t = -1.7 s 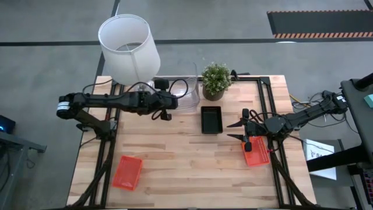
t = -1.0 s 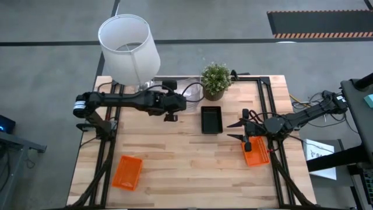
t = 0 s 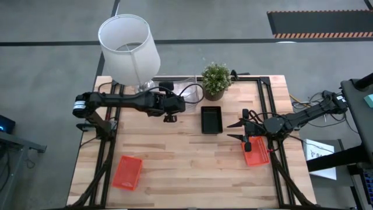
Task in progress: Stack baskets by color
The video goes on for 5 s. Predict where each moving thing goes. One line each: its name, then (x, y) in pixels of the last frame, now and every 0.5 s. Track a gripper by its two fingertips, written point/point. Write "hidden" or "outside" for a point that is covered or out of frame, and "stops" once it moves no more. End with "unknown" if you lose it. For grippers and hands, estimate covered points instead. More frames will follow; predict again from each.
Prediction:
robot's left gripper: (175, 98)/(175, 98) (175, 98)/(175, 98) (175, 97)/(176, 99) (178, 101)/(178, 105) (185, 116)/(184, 120) (188, 125)/(188, 129) (183, 122)/(184, 126) stops
robot's right gripper: (227, 134)/(227, 128) (227, 134)/(227, 128) (227, 134)/(227, 128) (227, 134)/(227, 128) (227, 134)/(227, 128) (227, 134)/(227, 127) (221, 133)/(221, 126) (230, 149)/(233, 146) (241, 166)/(247, 163) (243, 157)/(250, 152) (245, 157)/(245, 156)

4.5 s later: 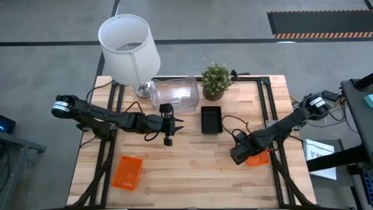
orange basket: (255, 151) (248, 151) (232, 150) (211, 149) (207, 150) (207, 150) (206, 149) (206, 150) (205, 150) (205, 151) (203, 153)
robot's left gripper: (183, 121)/(183, 126) (184, 121)/(184, 125) (188, 129)/(187, 134) (191, 134)/(190, 139) (196, 143)/(194, 150) (199, 149)/(196, 157) (200, 147)/(197, 155) (199, 147)/(196, 154) (197, 149)/(196, 150) (197, 150)/(197, 150) (195, 152)/(195, 152)
robot's right gripper: (243, 157)/(250, 152) (245, 157)/(245, 156) (230, 162)/(230, 162) (215, 158)/(215, 158) (215, 157)/(215, 157) (214, 157)/(214, 157) (214, 157)/(214, 157) (214, 157)/(214, 157) (213, 155)/(213, 155) (213, 155)/(212, 154) (215, 156)/(212, 151)

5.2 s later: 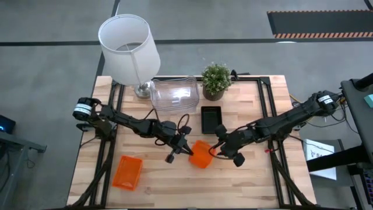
orange basket: (202, 154) (200, 151) (200, 151) (199, 151) (195, 153) (182, 159) (170, 163) (158, 165) (146, 167) (136, 168) (128, 169)
robot's left gripper: (192, 154)/(192, 154) (189, 154)/(188, 155) (192, 153)/(190, 157) (194, 159)/(191, 166) (195, 164)/(194, 165) (191, 175)/(191, 175) (171, 178)/(171, 178) (162, 183)/(162, 183) (147, 188)/(147, 188) (135, 190)/(135, 190) (129, 188)/(129, 188)

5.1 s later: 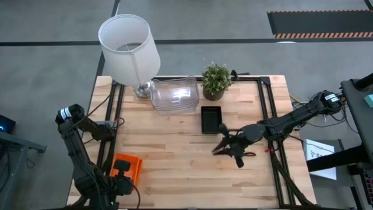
robot's left gripper: (129, 186)/(129, 186) (132, 185)/(132, 185) (132, 185)/(132, 185) (133, 182)/(132, 186) (153, 174)/(152, 177) (161, 170)/(160, 171) (172, 175)/(171, 176) (165, 156)/(165, 157) (150, 135)/(150, 137) (146, 132)/(146, 133) (146, 130)/(146, 132)
robot's right gripper: (213, 154)/(212, 153) (227, 100)/(228, 99) (214, 118)/(214, 118) (203, 126)/(203, 126) (204, 135)/(204, 135) (207, 141)/(207, 141) (210, 139)/(210, 139) (221, 137)/(221, 137) (233, 119)/(233, 119) stops

